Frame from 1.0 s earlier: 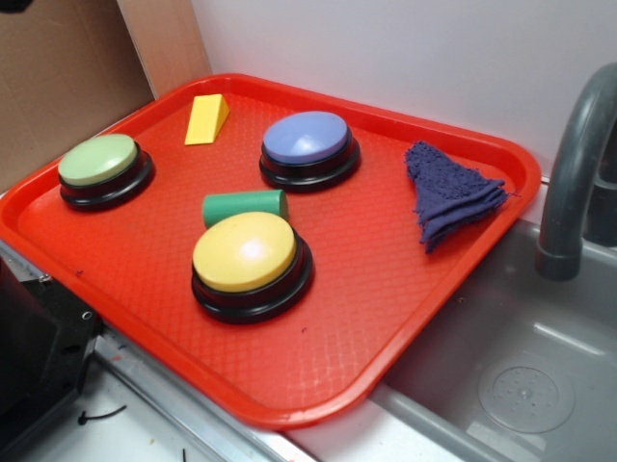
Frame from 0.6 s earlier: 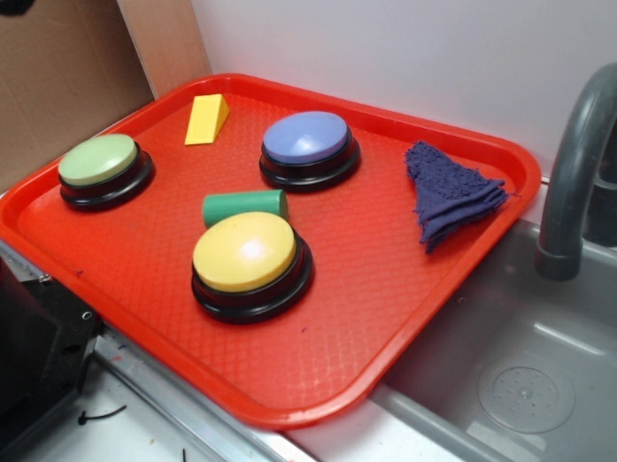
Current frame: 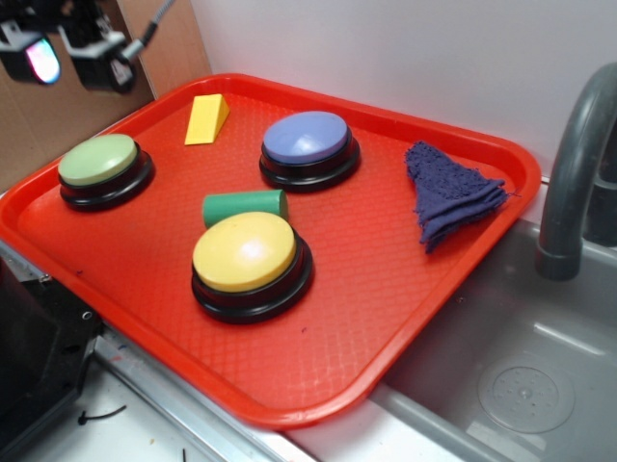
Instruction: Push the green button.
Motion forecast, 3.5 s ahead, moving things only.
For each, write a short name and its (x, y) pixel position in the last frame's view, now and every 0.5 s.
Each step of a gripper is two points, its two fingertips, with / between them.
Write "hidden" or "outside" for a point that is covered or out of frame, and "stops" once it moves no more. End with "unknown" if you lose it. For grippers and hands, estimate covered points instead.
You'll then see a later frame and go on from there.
robot's right gripper: (51, 82)/(114, 87) (59, 145)/(116, 153) (67, 158)/(122, 167) (62, 156)/(118, 165) (68, 153)/(123, 162) (83, 158)/(136, 169) (56, 122)/(110, 132) (24, 87)/(83, 95)

